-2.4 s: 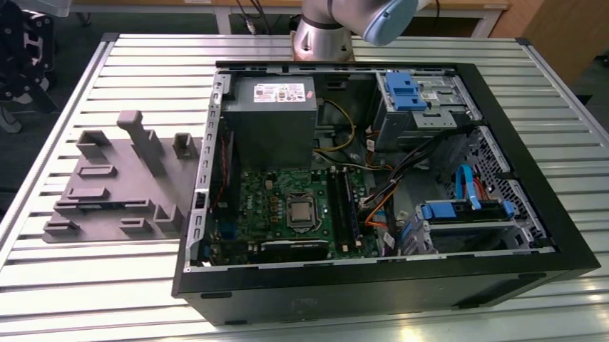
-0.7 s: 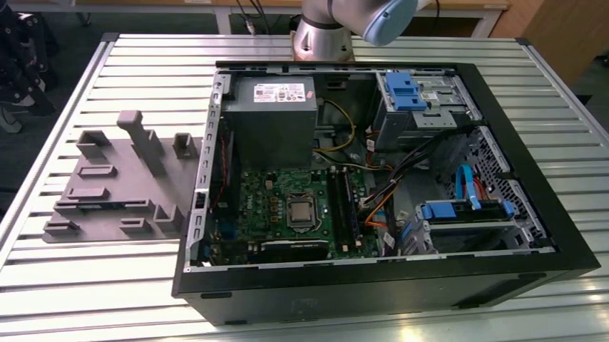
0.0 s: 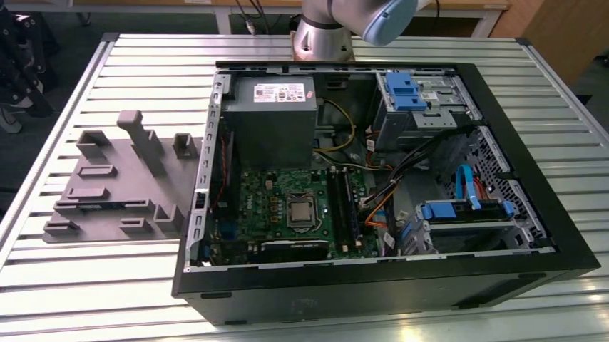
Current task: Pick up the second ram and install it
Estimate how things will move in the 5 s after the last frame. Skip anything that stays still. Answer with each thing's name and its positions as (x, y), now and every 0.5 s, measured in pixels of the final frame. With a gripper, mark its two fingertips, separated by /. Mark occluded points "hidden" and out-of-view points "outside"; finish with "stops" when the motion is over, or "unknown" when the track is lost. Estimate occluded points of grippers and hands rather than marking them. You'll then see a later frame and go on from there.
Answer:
gripper: (42, 117)/(42, 117) (40, 117)/(40, 118) (47, 113)/(36, 128) (52, 114)/(37, 136) (53, 119)/(39, 141) (54, 124)/(40, 147) (56, 126)/(43, 148) stops

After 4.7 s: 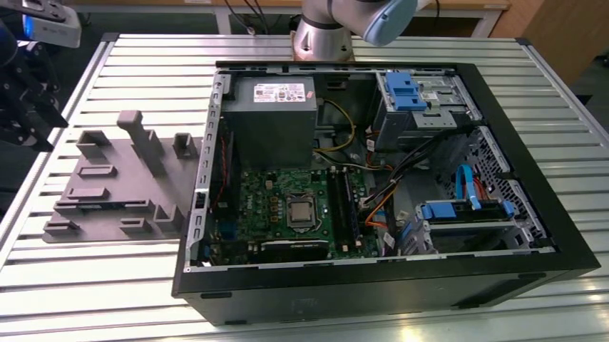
gripper: (59, 129)/(45, 151) (59, 130)/(46, 152) (60, 131)/(47, 153) (62, 132)/(49, 154) (63, 133)/(50, 156) (64, 135)/(51, 157) (65, 136)/(52, 158) (65, 137)/(53, 159) (66, 138)/(54, 160) stops

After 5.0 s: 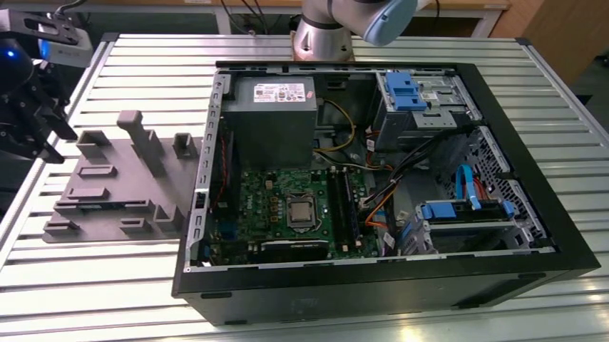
gripper: (69, 141)/(56, 163) (70, 144)/(58, 166) (72, 151)/(61, 173) (73, 153)/(63, 175) (75, 156)/(64, 178) (76, 158)/(66, 180) (77, 161)/(67, 183) (78, 163)/(68, 185) stops

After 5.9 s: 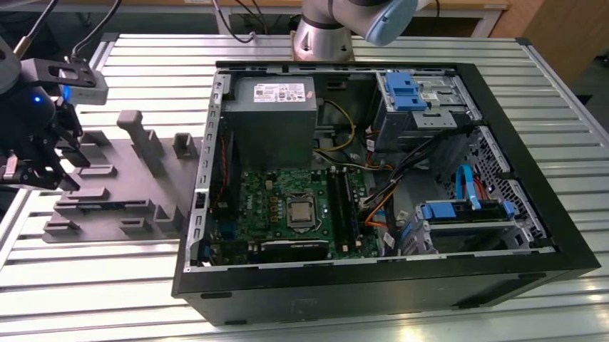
gripper: (82, 168)/(72, 190) (82, 169)/(72, 190) (82, 169)/(72, 190) (83, 170)/(73, 192) (83, 172)/(74, 194) (85, 174)/(75, 195) (86, 175)/(77, 196) (87, 177)/(77, 198) (88, 179)/(79, 200) (89, 181)/(80, 202) (90, 183)/(81, 205)

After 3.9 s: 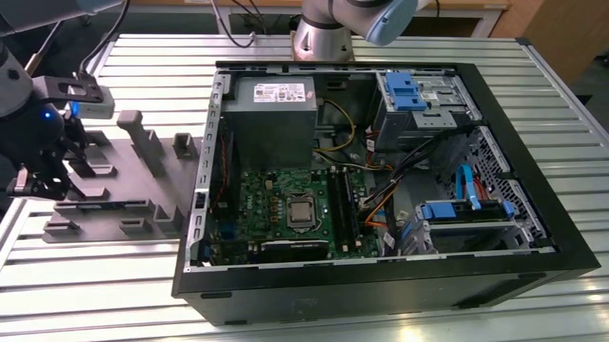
gripper: (87, 178)/(78, 200) (89, 180)/(79, 202) (90, 183)/(81, 204) (91, 185)/(82, 207) (92, 188)/(83, 209) (93, 190)/(85, 212) (95, 192)/(86, 213) (96, 194)/(88, 215) (98, 195)/(89, 216) stops

